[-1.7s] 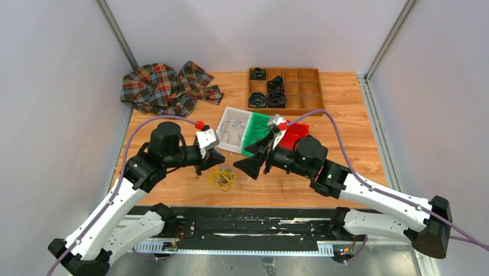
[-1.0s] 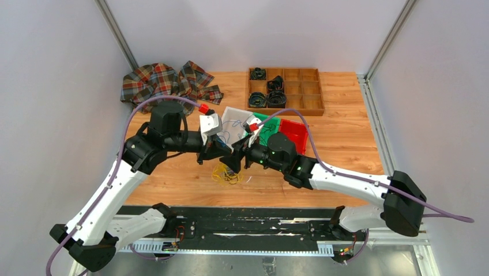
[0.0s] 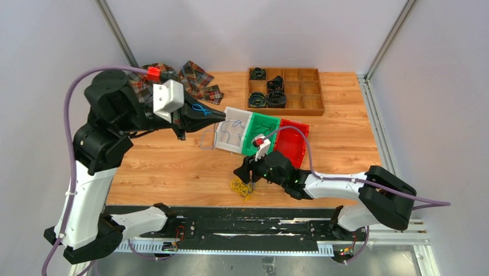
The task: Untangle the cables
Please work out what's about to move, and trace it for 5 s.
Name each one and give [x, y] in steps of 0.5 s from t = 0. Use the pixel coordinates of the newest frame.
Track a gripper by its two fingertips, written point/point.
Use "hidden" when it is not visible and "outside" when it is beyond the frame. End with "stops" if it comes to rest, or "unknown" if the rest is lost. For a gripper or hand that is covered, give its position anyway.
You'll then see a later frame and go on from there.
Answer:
tangled cable bundle: [243, 188] [244, 186] [245, 185] [245, 185] [245, 185] [245, 185] [245, 185] [245, 185] [244, 185] [241, 179] [239, 173]
blue cable: [205, 118] [219, 125] [228, 128] [231, 128] stops
yellow cable: [242, 188] [243, 187] [243, 186] [243, 186] [243, 186] [243, 186] [243, 186] [243, 186] [243, 185] [240, 179] [237, 172]
robot's left gripper: [225, 118]/[225, 118] [228, 112]/[228, 112] [240, 105]/[240, 105] [244, 106]/[244, 106] [234, 118]/[237, 121] [228, 113]/[234, 122] [232, 126]/[238, 142] [232, 169]/[233, 184] [240, 171]/[240, 182] [240, 175]/[240, 177] [237, 161]/[237, 161]
robot's right gripper: [234, 171]/[243, 165] [242, 171]/[254, 165] [268, 177]/[281, 171] [270, 176]/[284, 170] [269, 173]/[284, 167] [272, 173]/[287, 167] [267, 176]/[281, 170] [269, 178]/[281, 173] [271, 177]/[281, 174] [271, 175]/[279, 172] [265, 172]/[278, 168]

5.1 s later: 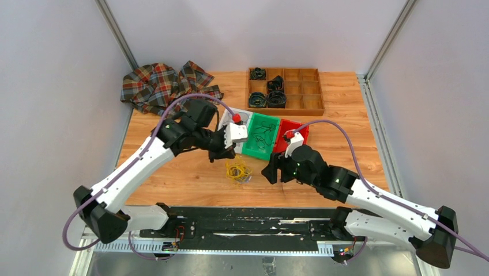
tangled cable bundle: [238, 172] [236, 177] [233, 173] [237, 163] [239, 163] [240, 164] [240, 164] [240, 165] [233, 161] [238, 163] [247, 172]
yellow cable: [237, 171] [234, 174] [232, 171] [237, 162] [237, 161] [237, 162] [237, 162] [237, 162] [231, 158] [233, 156] [237, 155]
robot's left gripper: [235, 157]/[235, 157] [232, 149]/[232, 149] [233, 148]/[233, 148] [234, 151]/[234, 151] [235, 148]/[235, 148] [233, 139]/[233, 139] [231, 135]/[231, 135] [230, 136]/[230, 136] [231, 141]/[231, 141] [228, 133]/[228, 133] [222, 117]/[222, 117]
robot's right gripper: [263, 171]/[277, 165] [238, 159]/[252, 149] [234, 149]/[247, 141] [236, 140]/[248, 136] [232, 142]/[244, 138] [247, 147]/[259, 141] [237, 149]/[250, 139] [233, 139]/[244, 133] [226, 135]/[238, 129] [232, 141]/[242, 137] [243, 157]/[253, 154]

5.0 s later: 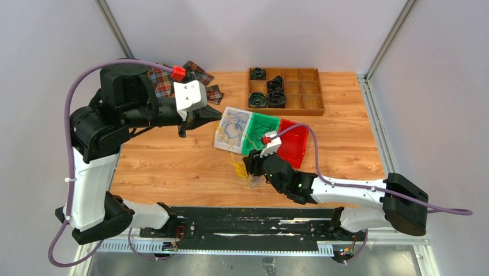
tangled cable bundle: [248, 172] [255, 168] [240, 165] [228, 163] [229, 166] stops
yellow cable: [238, 155] [216, 104] [184, 80] [191, 55] [187, 60] [157, 49] [171, 83] [194, 115] [205, 138] [206, 134] [206, 128]
robot's left gripper: [222, 117]/[222, 117] [207, 82]/[207, 82] [175, 38]/[175, 38] [161, 20]/[161, 20] [160, 21]/[160, 21] [123, 7]/[123, 7] [143, 34]/[143, 34] [189, 82]/[189, 82] [197, 87]/[197, 87] stops
robot's right gripper: [244, 157]/[253, 154] [250, 164]/[261, 161] [250, 166]/[262, 163] [248, 168]/[260, 164] [209, 151]/[223, 141] [218, 158]/[220, 157] [216, 160]/[229, 151] [222, 140]/[236, 123] [204, 134]/[217, 114] [194, 140]/[206, 123] [221, 129]/[236, 111]

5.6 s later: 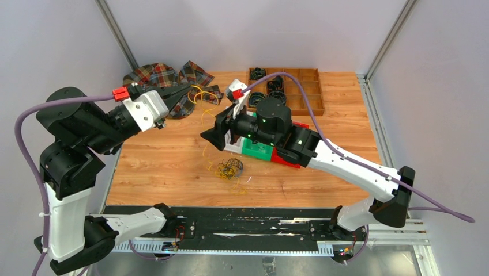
yellow cable: [206, 122] [254, 124] [295, 127] [296, 134] [292, 144] [292, 152] [295, 154] [290, 151] stops
robot's left gripper: [194, 85]/[194, 85] [201, 96]/[202, 97] [215, 108]/[223, 139] [201, 109]/[212, 138] [200, 119]/[205, 133] [199, 121]/[203, 133] [197, 118]/[203, 136] [196, 115]/[204, 138] [195, 116]/[204, 140] [193, 122]/[202, 148] [193, 123]/[201, 150]
robot's right gripper: [201, 134]/[214, 118] [234, 110]/[234, 109] [292, 123]/[293, 123] [294, 128]/[294, 128] [289, 132]/[289, 132] [289, 145]/[289, 145] [290, 144]/[291, 144] [291, 135]/[303, 136] [298, 160]/[308, 161] [298, 156]/[304, 156] [301, 163]/[304, 163]

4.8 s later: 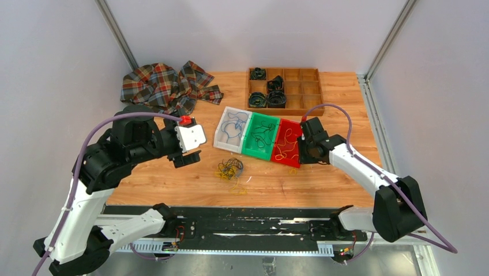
robot's right gripper: [300, 161]/[304, 161] [301, 157]/[302, 157] [289, 136]/[289, 136] [287, 139]/[288, 139] [287, 139]/[294, 139] [300, 144]/[313, 146] [308, 153]/[318, 156] [308, 161]/[315, 163] [309, 159]/[313, 161] [309, 162]/[313, 166] [306, 164]/[310, 168]

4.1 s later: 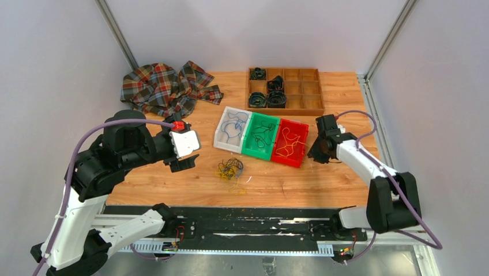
robot's right gripper: [311, 157]/[315, 159] [307, 164]/[311, 168] [306, 163]/[310, 167] [309, 163]/[313, 167] [307, 162]/[310, 167] [308, 161]/[311, 167] [305, 160]/[307, 164] [305, 161]/[305, 161] [320, 153]/[320, 154] [318, 135]/[320, 137] [309, 143]/[315, 150]

